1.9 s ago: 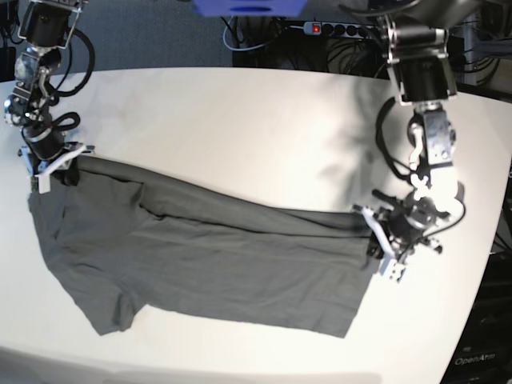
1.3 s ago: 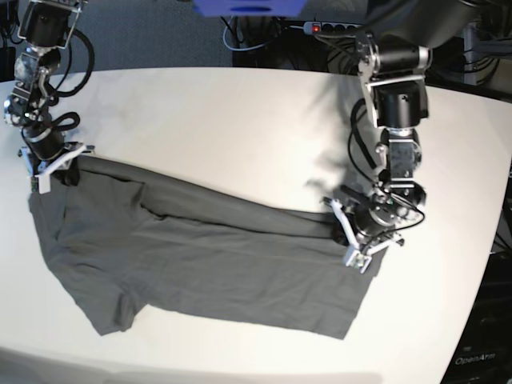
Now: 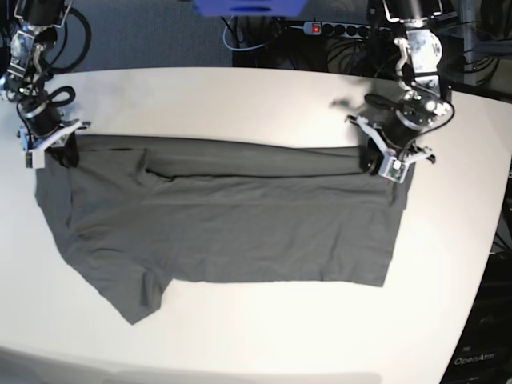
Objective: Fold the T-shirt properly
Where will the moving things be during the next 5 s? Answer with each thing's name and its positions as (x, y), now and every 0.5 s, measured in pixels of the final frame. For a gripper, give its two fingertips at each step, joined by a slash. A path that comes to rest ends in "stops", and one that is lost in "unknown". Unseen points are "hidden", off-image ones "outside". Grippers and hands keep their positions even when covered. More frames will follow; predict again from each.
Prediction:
dark grey T-shirt: (212, 214) (213, 196) (215, 183) (217, 174) (218, 168) (218, 169) (217, 170) (218, 169) (220, 165) stops
robot's left gripper: (373, 162)/(368, 159) (382, 144)/(377, 142) (382, 123)/(377, 121) (376, 117)/(371, 115) (372, 105)/(367, 103) (375, 112)/(370, 110) (377, 121)/(372, 119) (382, 118)/(377, 116) (384, 118)/(379, 116) (390, 122)/(385, 120) (427, 127)/(403, 119)
robot's right gripper: (71, 154)/(67, 154) (69, 133)/(66, 132) (74, 117)/(70, 116) (78, 103)/(75, 102) (78, 99)/(75, 98) (78, 102)/(76, 102) (77, 110)/(74, 110) (74, 106)/(71, 106) (69, 110)/(66, 110) stops

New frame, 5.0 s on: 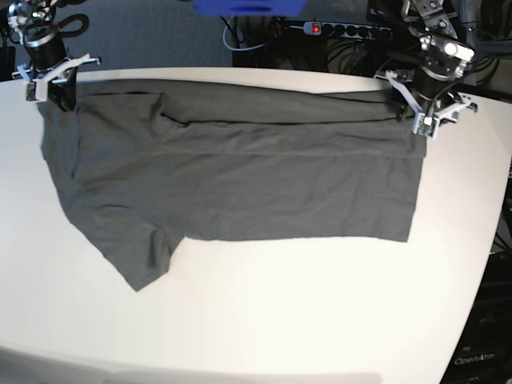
robot's left gripper: (427, 127)/(403, 119) (430, 127)/(405, 118) (435, 148)/(410, 137) (408, 134)/(385, 119) (428, 131)/(427, 130) (439, 129)/(437, 129) (417, 115)/(416, 114) (415, 125)/(413, 124) (416, 147)/(414, 146) (425, 139)/(423, 138) (410, 112)/(408, 111)
robot's right gripper: (71, 107)/(67, 108) (74, 99)/(71, 99) stops

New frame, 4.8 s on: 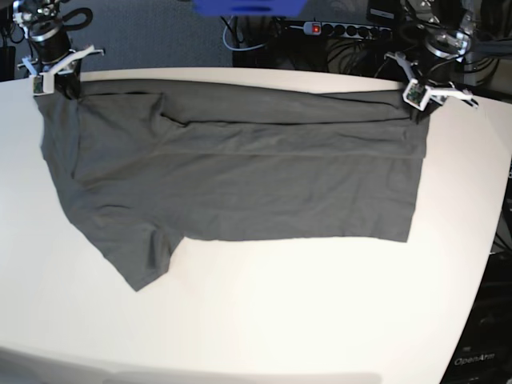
robot's left gripper: (414, 118)/(412, 117) (408, 112)/(407, 110) (409, 126)/(408, 125) (405, 140)/(403, 139) (400, 150)/(398, 149) (409, 139)/(407, 138) (412, 142)/(408, 140) (422, 147)/(403, 135) (418, 144)/(400, 131) (415, 153)/(398, 139) (412, 162)/(396, 146)

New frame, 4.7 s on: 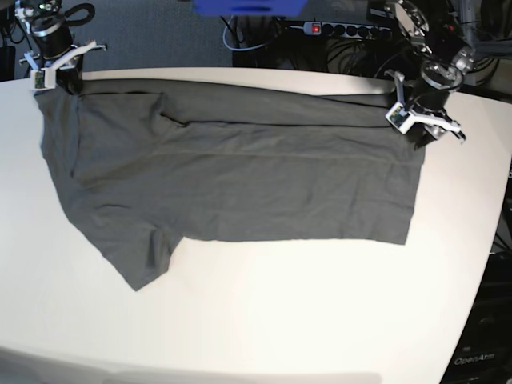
robot's left gripper: (415, 146)/(400, 131) (409, 154)/(393, 138) (416, 156)/(402, 139) (413, 137)/(399, 120) (413, 146)/(399, 130) (424, 147)/(407, 133) (431, 113)/(410, 107) (437, 120)/(416, 115) (437, 135)/(416, 128) (425, 136)/(404, 128) (429, 129)/(410, 118)

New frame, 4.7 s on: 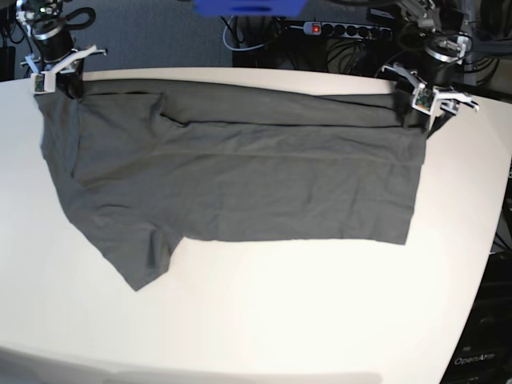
robot's left gripper: (426, 135)/(406, 125) (428, 133)/(408, 122) (425, 143)/(406, 133) (425, 142)/(406, 132) (417, 140)/(414, 139) (424, 164)/(421, 163) (433, 166)/(429, 164) (433, 145)/(430, 143) (434, 156)/(431, 154) (434, 145)/(431, 145) (436, 130)/(433, 129)

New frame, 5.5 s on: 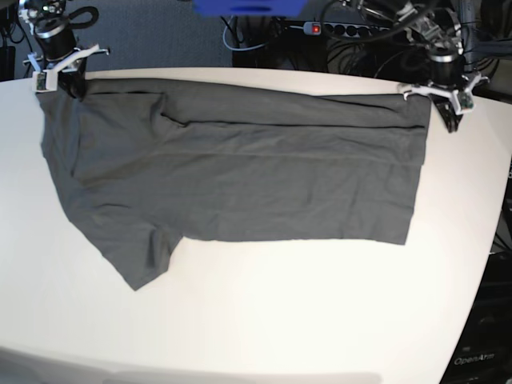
robot's left gripper: (447, 131)/(444, 131) (437, 147)/(434, 147) (451, 168)/(449, 169) (428, 218)/(425, 218) (421, 237)/(408, 234) (415, 241)/(396, 237) (422, 232)/(404, 229) (412, 237)/(395, 235) (402, 236)/(385, 234) (396, 232)/(381, 231) (377, 231)/(375, 231)
robot's right gripper: (79, 95)/(76, 95) (66, 97)/(63, 97) (46, 121)/(42, 122) (58, 194)/(54, 195) (71, 220)/(51, 224) (73, 218)/(49, 223) (74, 212)/(51, 217) stops

